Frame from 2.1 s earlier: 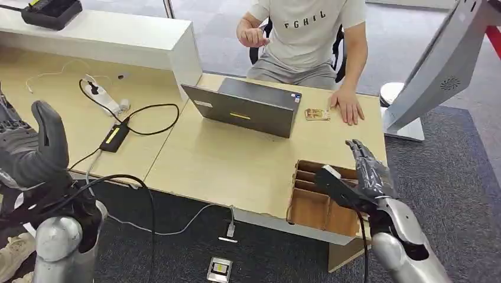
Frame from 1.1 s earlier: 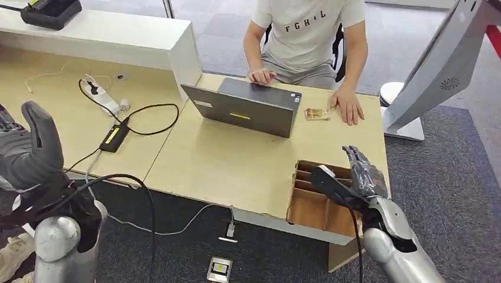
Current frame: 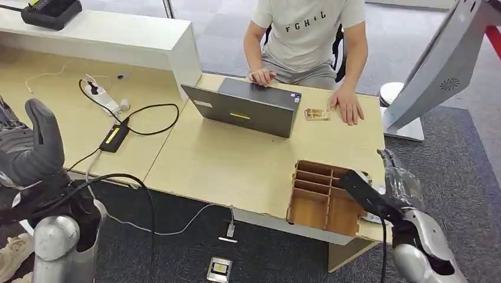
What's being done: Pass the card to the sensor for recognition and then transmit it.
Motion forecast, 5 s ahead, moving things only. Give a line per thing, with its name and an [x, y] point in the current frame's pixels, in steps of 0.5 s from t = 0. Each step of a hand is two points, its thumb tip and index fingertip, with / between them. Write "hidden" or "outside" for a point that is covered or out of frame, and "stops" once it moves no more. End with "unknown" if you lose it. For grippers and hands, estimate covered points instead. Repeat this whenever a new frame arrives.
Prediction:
left robot hand: [32, 102]/[0, 80] [32, 103]/[0, 82] [31, 104]/[0, 84] [30, 105]/[0, 86] [30, 104]/[0, 87] [29, 104]/[0, 87] [28, 103]/[0, 88] [26, 103]/[0, 90] [23, 105]/[0, 93] stops
right robot hand: [366, 178]/[379, 150] [360, 176]/[372, 147] [354, 174]/[365, 143] [350, 172]/[359, 143] [351, 174]/[360, 152] [353, 175]/[360, 162] [355, 176]/[362, 165] [358, 171]/[372, 144] [364, 169]/[376, 146] [366, 169]/[370, 157] [364, 170]/[370, 154]

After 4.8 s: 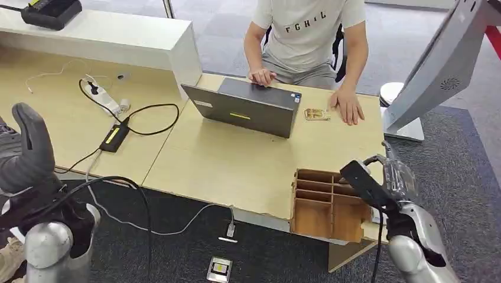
small card: hidden hidden hidden hidden [361, 181] [361, 181] [363, 182] [365, 183] [366, 182] [385, 159] [404, 137]
left robot hand: [20, 106]/[0, 95] [20, 105]/[0, 94] [21, 104]/[0, 92] [18, 102]/[0, 92] [16, 100]/[0, 91] [20, 99]/[0, 87] [24, 98]/[0, 82] [28, 98]/[0, 79] [31, 99]/[0, 77] [32, 102]/[0, 79] [33, 105]/[0, 81]
right robot hand: [362, 170]/[364, 163] [367, 170]/[379, 142] [366, 176]/[377, 147] [358, 176]/[368, 148] [352, 177]/[361, 151] [351, 180]/[356, 162] [354, 182]/[356, 174] [356, 183]/[359, 176] [357, 183]/[360, 176] [374, 161]/[378, 154] [392, 140]/[395, 131]

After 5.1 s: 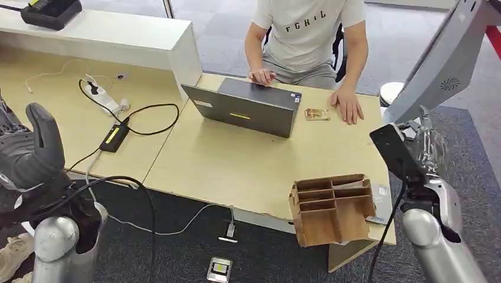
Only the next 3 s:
small card: [408, 132] hidden hidden hidden hidden [350, 93] [346, 101]
left robot hand: [33, 106]/[0, 81] [33, 105]/[0, 85] [47, 100]/[18, 81] [61, 99]/[34, 78] [74, 98]/[49, 75] [81, 109]/[52, 86] [68, 121]/[32, 101]
right robot hand: [395, 135]/[398, 127] [403, 103]/[407, 96] [424, 104]/[431, 97] [438, 111]/[458, 96] [449, 119]/[486, 94] [452, 114]/[487, 79] [480, 166]/[500, 129]
human hand on the right: [332, 106]/[344, 121] [358, 79]/[371, 94] [398, 82]/[398, 107] [411, 89]/[407, 112] [417, 95]/[410, 112] [359, 88]/[351, 95] [355, 96]/[349, 100]

